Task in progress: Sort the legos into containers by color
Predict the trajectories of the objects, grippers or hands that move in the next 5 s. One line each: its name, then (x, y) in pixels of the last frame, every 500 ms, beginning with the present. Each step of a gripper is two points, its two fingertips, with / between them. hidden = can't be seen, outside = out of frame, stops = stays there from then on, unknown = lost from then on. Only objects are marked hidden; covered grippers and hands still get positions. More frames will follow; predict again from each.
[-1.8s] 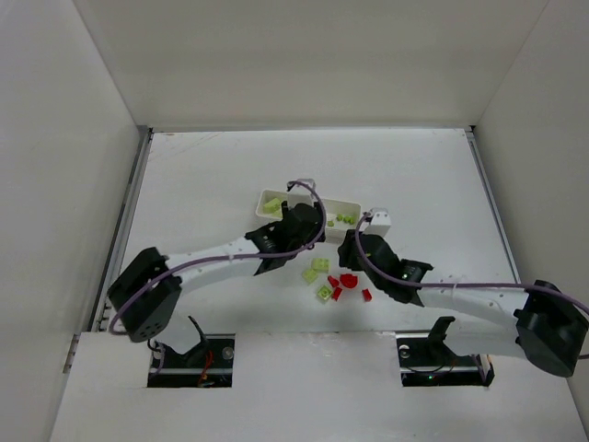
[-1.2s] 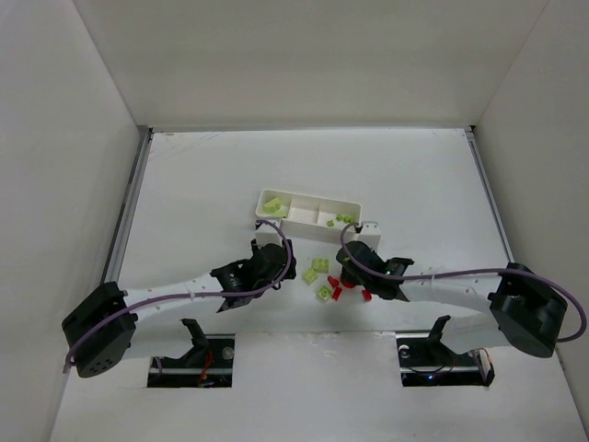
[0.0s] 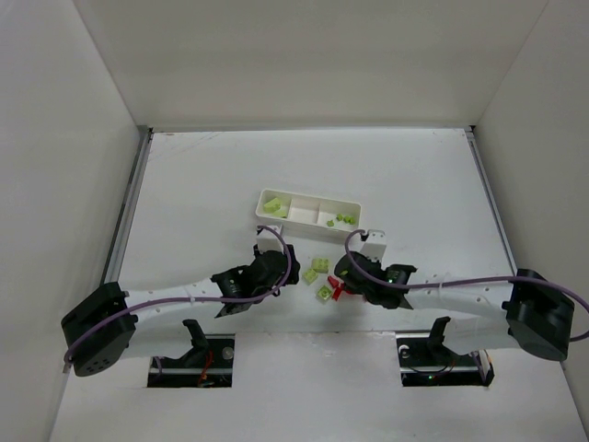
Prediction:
large rounded red lego: (348, 285) hidden (339, 262) (323, 241) (307, 219) stops
small red lego brick: (366, 295) hidden (366, 295) (366, 295) (366, 295) (366, 295) (366, 295) hidden hidden hidden (335, 249)
lime square lego: (310, 274) (310, 274) (310, 274) (310, 274) (310, 274) hidden hidden hidden hidden (304, 244) hidden
robot's left gripper: (283, 262)/(298, 264) (284, 265)/(300, 266) (284, 264)/(299, 265) (256, 262)/(271, 261) (267, 273)/(285, 274) (295, 275)/(313, 281) (306, 267)/(317, 271) (308, 267)/(319, 272) (308, 269)/(318, 273) (290, 239)/(301, 241) (272, 201)/(282, 199)
robot's right gripper: (346, 277)/(356, 278) (347, 279)/(351, 279) (336, 251)/(341, 251) (302, 204)/(307, 204) (299, 202)/(312, 202) (321, 232)/(329, 231) (342, 267)/(356, 267) (361, 289)/(378, 293) (363, 296)/(371, 297) (360, 286)/(365, 286) (332, 249)/(336, 249)

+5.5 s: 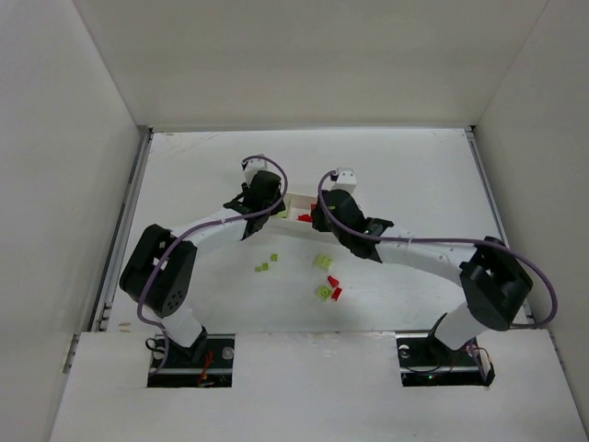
small red lego brick: (314, 208) (304, 204) hidden (297, 211) stops
lime square lego: (322, 262) (322, 262) hidden hidden hidden hidden hidden hidden hidden hidden (274, 212)
robot's left gripper: (266, 203)/(278, 200) (261, 204)/(275, 200) (281, 248)/(295, 248) (304, 265)/(325, 270) (314, 259)/(333, 264) (308, 246)/(323, 249) (271, 212)/(286, 210) (275, 198)/(283, 197) (270, 203)/(281, 202) (257, 195)/(273, 192) (248, 256)/(263, 254)
robot's right gripper: (313, 212)/(318, 213) (303, 207)/(309, 207) (309, 207)/(316, 208) (342, 245)/(354, 246) (342, 267)/(358, 269) (336, 282)/(351, 281) (328, 279)/(340, 278) (330, 277)/(336, 277) (331, 272)/(336, 271) (316, 225)/(321, 225) (302, 205)/(312, 204)

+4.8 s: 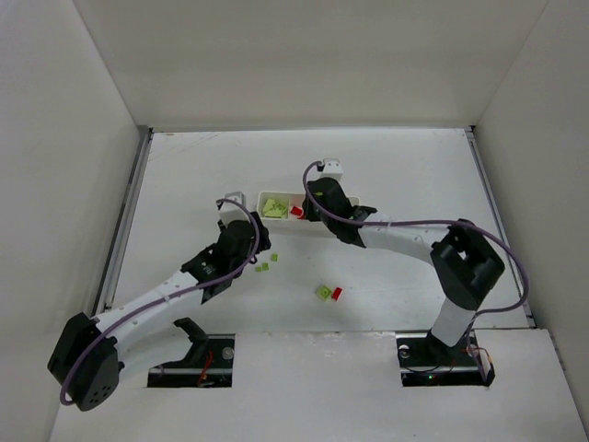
tiny lime lego: (258, 269) hidden hidden hidden hidden hidden hidden (160, 327) (160, 327) (160, 327) hidden
robot's left gripper: (250, 231)/(266, 228) (252, 268)/(267, 267) (257, 271)/(266, 270) (259, 264)/(269, 263) (255, 259)/(270, 258) (257, 256)/(265, 255) (255, 253)/(262, 252) (243, 239)/(250, 236) (241, 227)/(248, 225) (269, 214)/(276, 212) (322, 201)/(329, 200)
robot's right gripper: (304, 204)/(310, 204) (299, 203)/(311, 202) (294, 238)/(305, 236) (291, 249)/(302, 248) (287, 253)/(301, 251) (286, 252)/(301, 251) (284, 254)/(297, 252) (272, 261)/(286, 257) (272, 257)/(278, 255) (295, 239)/(298, 238) (356, 213)/(359, 213)

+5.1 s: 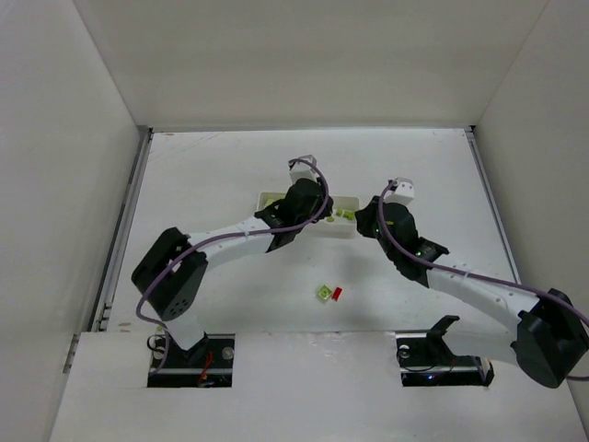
lime square lego: (324, 293) (324, 293) (324, 293) (324, 293) (324, 293) hidden hidden (289, 242) (250, 222) (252, 225) hidden
robot's left gripper: (324, 201)/(331, 200) (324, 205)/(339, 204) (298, 240)/(314, 241) (313, 289)/(329, 298) (312, 290)/(325, 297) (315, 285)/(329, 293) (310, 273)/(321, 277) (280, 242)/(292, 242) (244, 224)/(254, 221) (249, 230)/(260, 227) (265, 212)/(275, 210)
robot's right gripper: (357, 213)/(361, 213) (354, 215)/(358, 216) (339, 202)/(350, 204) (341, 214)/(352, 215) (336, 249)/(349, 249) (343, 274)/(357, 275) (342, 283)/(356, 283) (329, 293)/(339, 292) (314, 260)/(319, 260) (301, 202)/(309, 202) (308, 205)/(325, 204)

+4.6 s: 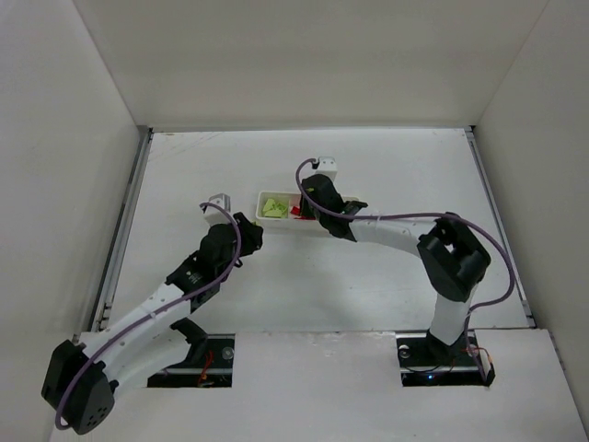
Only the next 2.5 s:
lime square lego: (253, 226) hidden hidden hidden hidden (278, 203)
robot's left gripper: (249, 230)/(260, 227) (265, 212)/(275, 210) (269, 196)/(280, 193) (261, 199)/(280, 194) (225, 220)/(257, 208) (196, 251)/(224, 231)
robot's right gripper: (301, 202)/(309, 202) (308, 205)/(325, 205) (314, 224)/(331, 221) (318, 223)/(336, 221) (357, 211)/(360, 211) (380, 200)/(409, 213)

